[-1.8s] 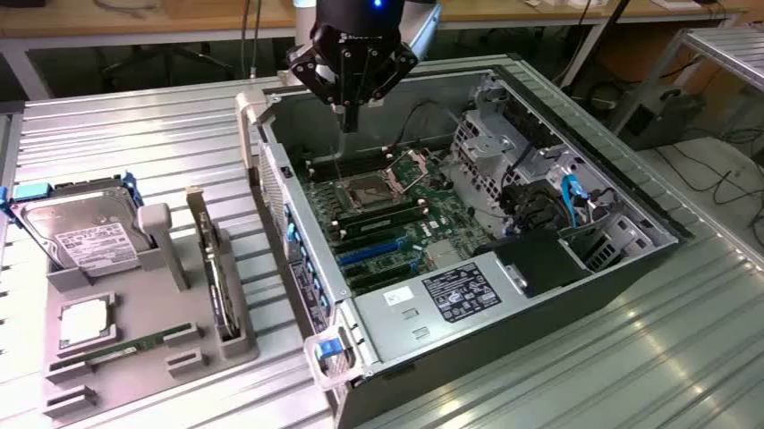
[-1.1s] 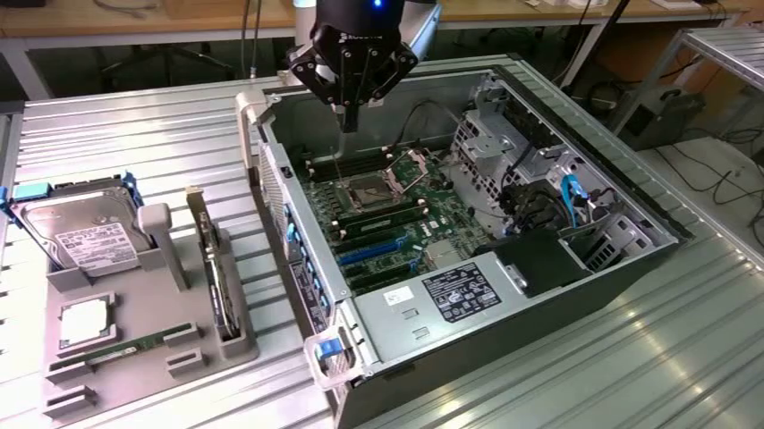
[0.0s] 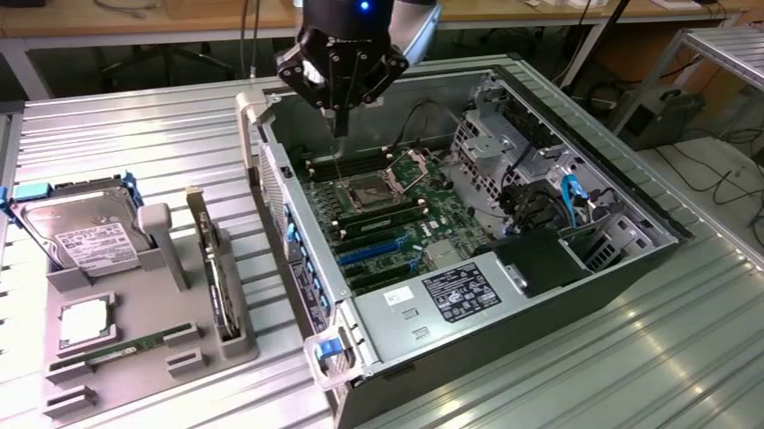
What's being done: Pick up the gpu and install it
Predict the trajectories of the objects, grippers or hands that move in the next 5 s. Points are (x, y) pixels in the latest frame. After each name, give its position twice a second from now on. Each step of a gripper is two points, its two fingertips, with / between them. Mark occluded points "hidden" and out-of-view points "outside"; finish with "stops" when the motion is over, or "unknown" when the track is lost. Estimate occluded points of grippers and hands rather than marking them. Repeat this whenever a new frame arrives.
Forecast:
gripper: (339, 133)/(338, 133) (323, 141)/(322, 141) (306, 151)/(305, 151) (289, 160)/(288, 160) (265, 174)/(265, 174) (243, 187)/(243, 187) (216, 200)/(216, 200) (202, 208)/(202, 208) (202, 208)/(202, 208) (202, 208)/(202, 208) (210, 206)/(194, 209)

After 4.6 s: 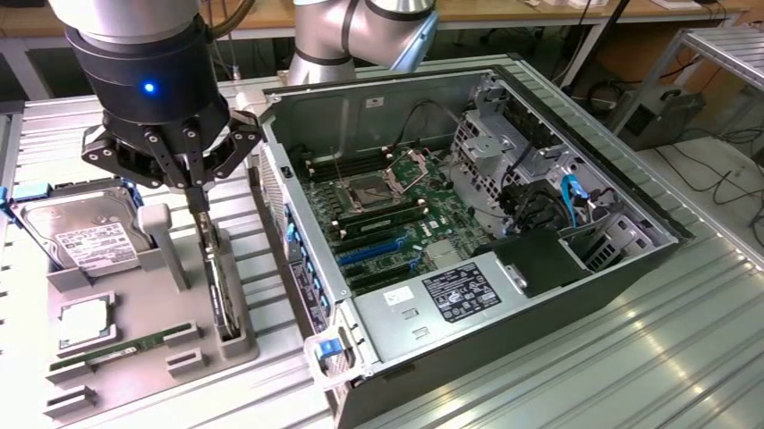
gripper: (202, 208)/(202, 208) (213, 206)/(191, 210) (217, 210)/(188, 215) (215, 218)/(187, 224) (214, 227)/(186, 233) (216, 232)/(188, 238) (217, 237)/(189, 243) (217, 243)/(189, 248) (218, 249)/(192, 255) (222, 261)/(196, 267) (223, 266)/(198, 272)

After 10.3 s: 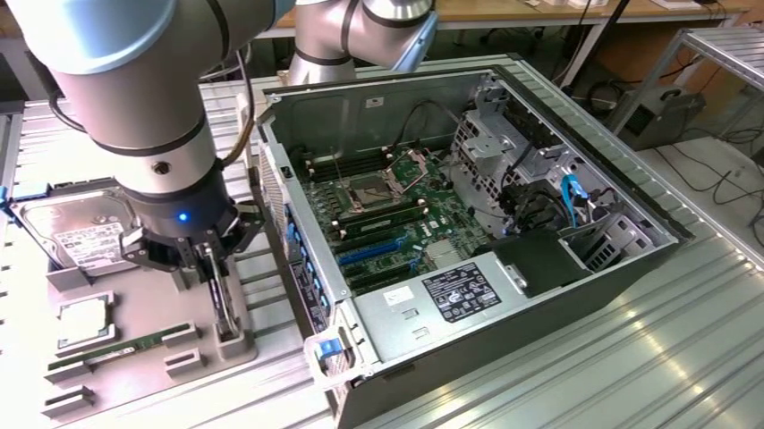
graphics card with black fan: (214, 266) (210, 255) (207, 245) (204, 234) (201, 224) (208, 198) (237, 178) (278, 162) (302, 158) (329, 155) (352, 152)
gripper: (223, 273)/(208, 277) (221, 263)/(205, 268) (218, 253)/(202, 257) (214, 239)/(197, 244) (213, 226)/(195, 231) (217, 204)/(198, 208) (244, 171)/(224, 175) (284, 153)/(265, 157) (309, 148)/(291, 152) (336, 143)/(319, 146) (361, 139)/(345, 142)

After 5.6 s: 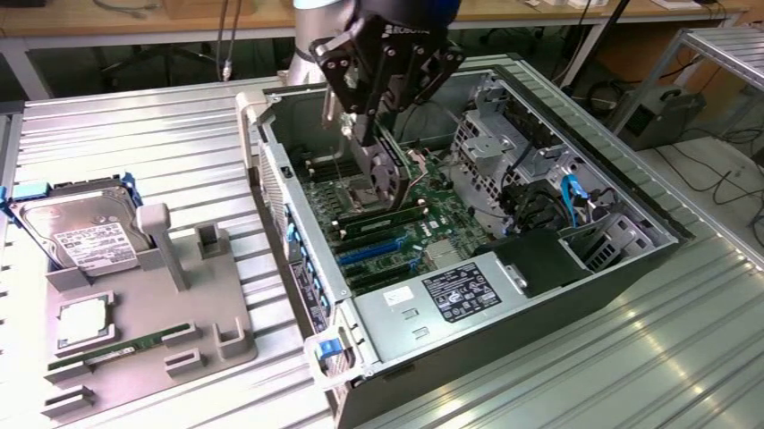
graphics card with black fan: (374, 150) (394, 149) (409, 149) (415, 150) stops
gripper: (384, 140)/(369, 142) (404, 143)/(390, 145) (419, 142)/(406, 144) (430, 143)/(418, 145) (431, 144)/(419, 146) (431, 144)/(419, 146) (431, 144)/(419, 146) (431, 144)/(419, 146) (431, 145)/(420, 149) stops

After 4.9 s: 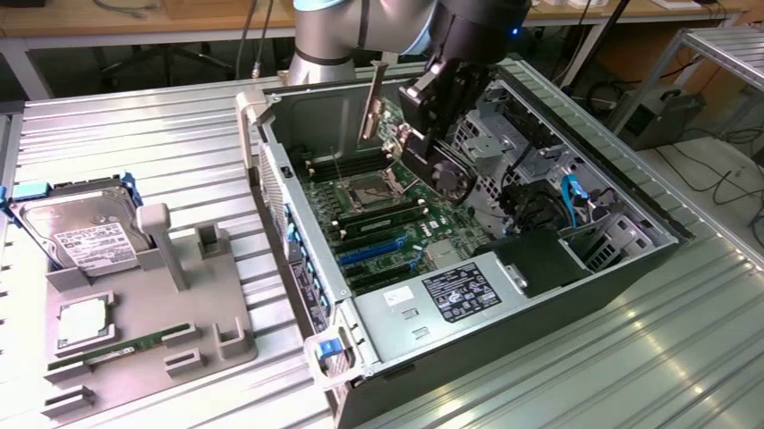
gripper: (431, 148)/(422, 153) (430, 150)/(422, 156) (430, 151)/(423, 158) (430, 152)/(424, 160) (429, 154)/(425, 162) (429, 155)/(425, 163) (428, 156)/(426, 165) stops

